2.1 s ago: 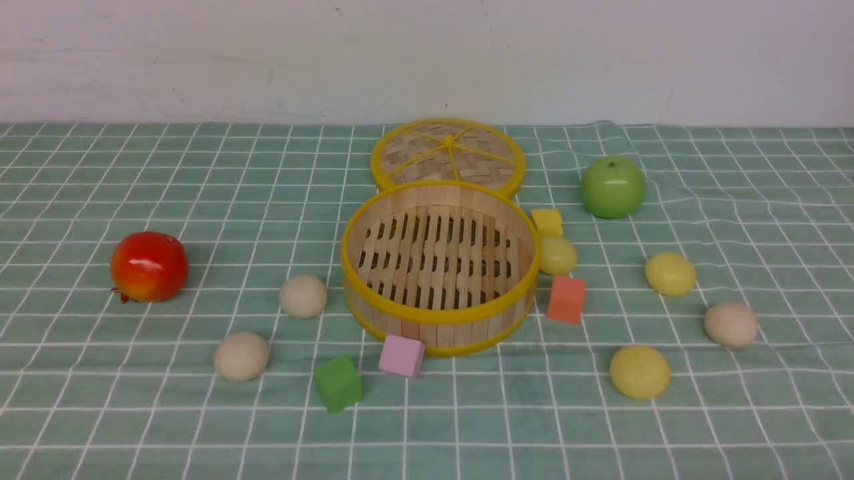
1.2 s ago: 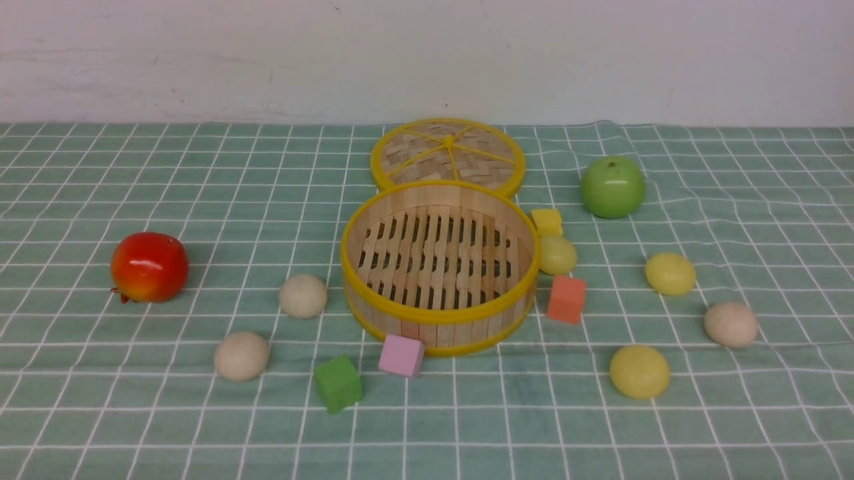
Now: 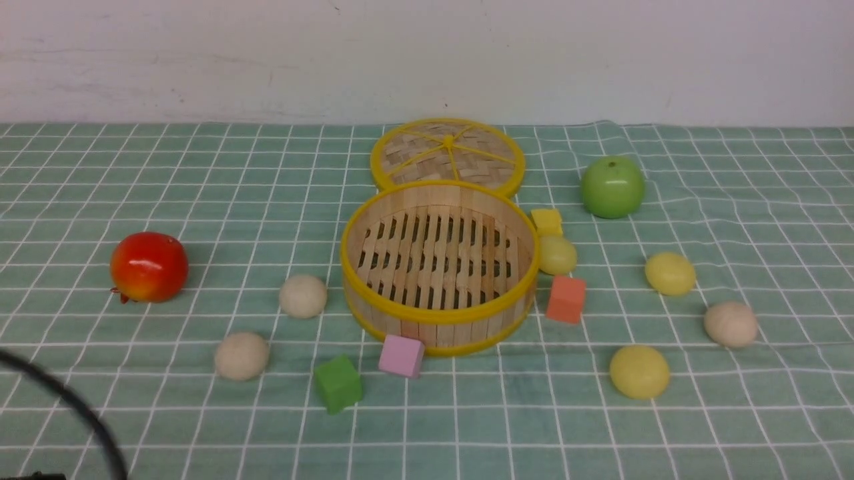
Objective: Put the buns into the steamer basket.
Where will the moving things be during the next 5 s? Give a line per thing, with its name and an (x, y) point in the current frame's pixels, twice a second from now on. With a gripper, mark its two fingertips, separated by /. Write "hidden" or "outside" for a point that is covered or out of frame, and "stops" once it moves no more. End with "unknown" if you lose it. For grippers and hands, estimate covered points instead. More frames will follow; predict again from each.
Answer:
white bun: (242, 356) (242, 356) (242, 356) (242, 356) (239, 357) (267, 331) (403, 229) (394, 248) stops
robot's left gripper: outside (205, 391)/(205, 391) (244, 331)/(244, 331) (229, 329)/(250, 328) (228, 346)/(255, 346) (265, 320)/(265, 320) (407, 215)/(407, 215) (372, 226)/(401, 234) (278, 246)/(286, 247) (302, 265)/(319, 268) (302, 279)/(324, 282)

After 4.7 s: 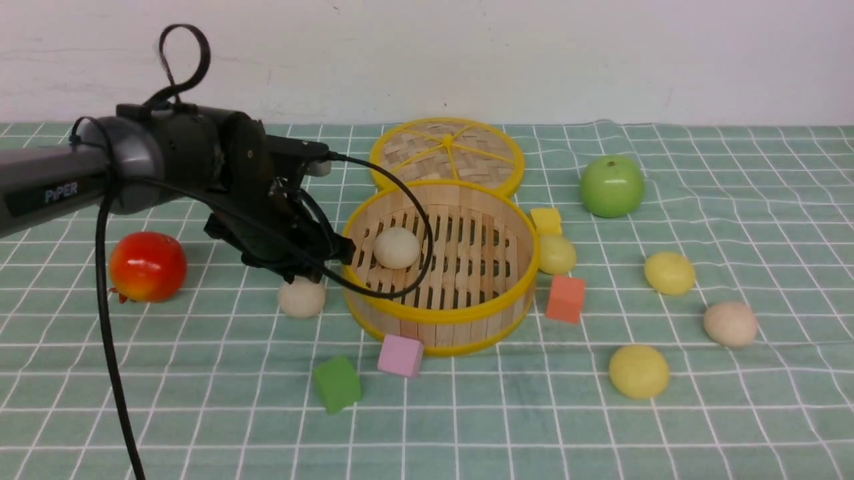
white bun: (302, 297) (300, 301) (355, 231) (431, 285) (438, 287) stops
robot's left gripper: (301, 267)/(326, 271) (305, 286)/(316, 288) (354, 211)/(355, 211) (441, 262)/(442, 263) (421, 256)/(449, 265) (353, 113)/(353, 113) (105, 356)/(105, 356) (68, 468)/(68, 468) outside stops
robot's right gripper: outside outside outside outside outside outside outside outside outside outside (763, 392)/(780, 387)

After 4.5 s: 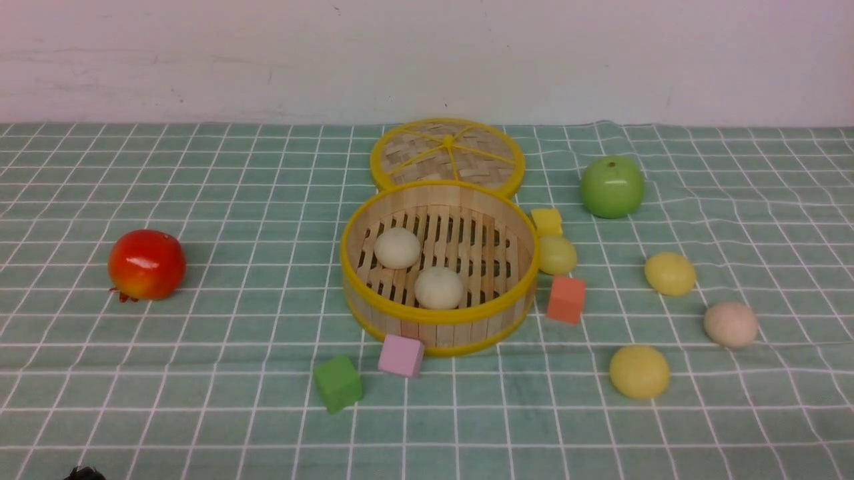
yellow bun: (639, 372) (639, 372) (639, 372) (639, 372) (577, 329) (516, 285) (489, 267) stops
white bun: (730, 324) (730, 324) (730, 324) (730, 324) (730, 324) (730, 324) (730, 324) (730, 324) (730, 324) (729, 325) (669, 262)
robot's right gripper: outside (763, 392)/(780, 387) (638, 353)/(662, 348) (615, 358)/(639, 352) (596, 283)/(597, 283) (486, 223)/(487, 223) (477, 258)/(493, 250) (577, 200)/(621, 177) (737, 288)/(767, 289) (720, 310)/(748, 310) (733, 286)/(734, 286)

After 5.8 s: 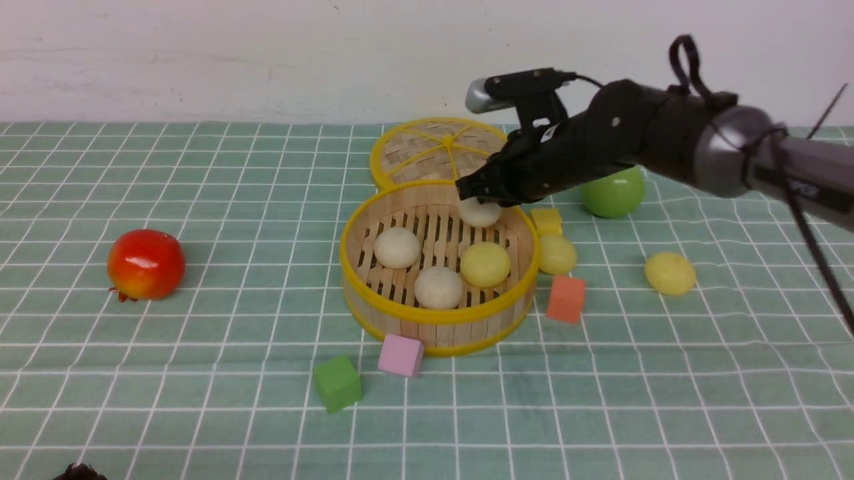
white bun: (479, 207) (472, 225) stops
yellow bun: (670, 273) (670, 273) (670, 273) (670, 273) (650, 265) (553, 225) (456, 185) (425, 203) (427, 210) stops
robot's right gripper: (482, 190)/(483, 189) (468, 215)/(484, 211) (523, 140)/(565, 120) (679, 243)/(705, 242) (658, 257)/(682, 256) (661, 244)/(662, 244) (458, 146)/(459, 146) (421, 186)/(422, 186) (426, 191)/(429, 189) (412, 200)/(443, 182) (551, 148)/(575, 138)

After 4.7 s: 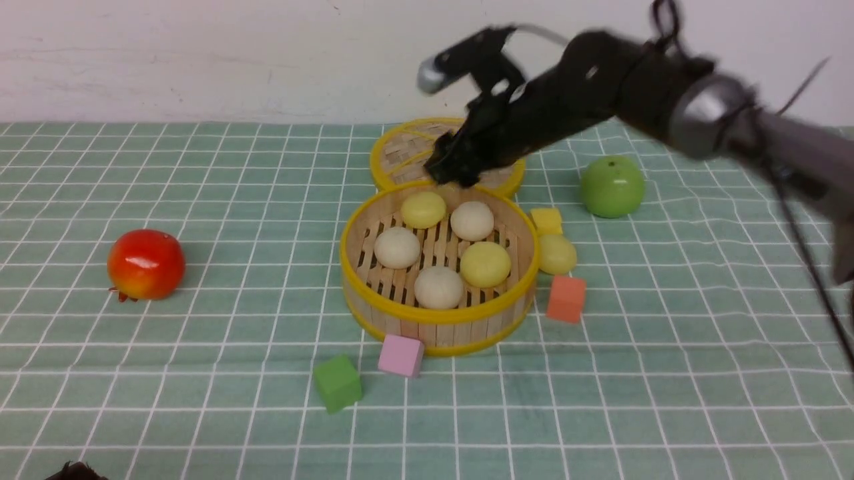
yellow bun: (555, 255) (555, 255) (555, 255) (555, 255) (556, 255) (559, 250) (538, 224) (495, 214) (444, 241) (443, 247) (443, 249)
robot's right gripper: (437, 166)/(468, 145) (573, 192)/(592, 187) (554, 227)/(572, 225) (552, 242)/(570, 240) (557, 239)/(563, 239) (562, 230)/(562, 230) (568, 201)/(568, 201) (472, 206)/(472, 206) (441, 218)/(442, 218) (437, 226)/(439, 225) (432, 217)/(462, 204)

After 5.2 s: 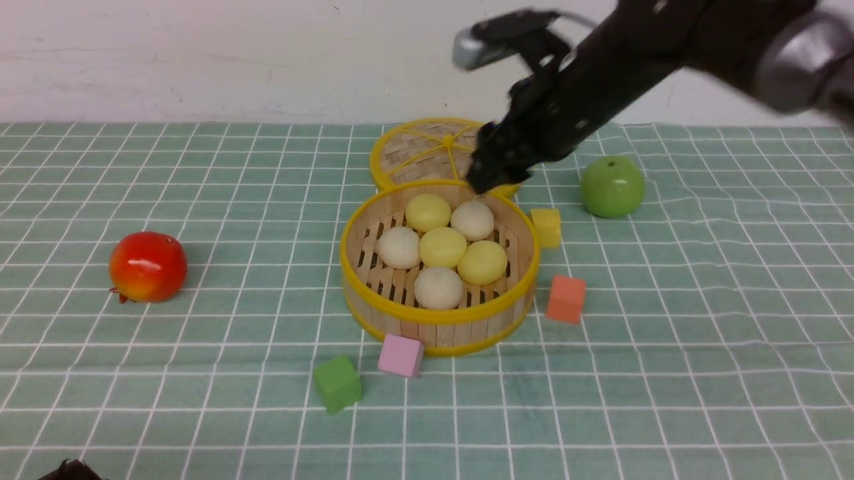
robot's left gripper: (75, 479)/outside (75, 479)/outside (75, 479)/outside (75, 479)/outside (75, 479)/outside (75, 479)/outside (72, 476)/outside outside outside stops
robot's right gripper: (476, 182)/(505, 167) (668, 133)/(668, 133) (759, 108)/(760, 108) outside outside outside stops

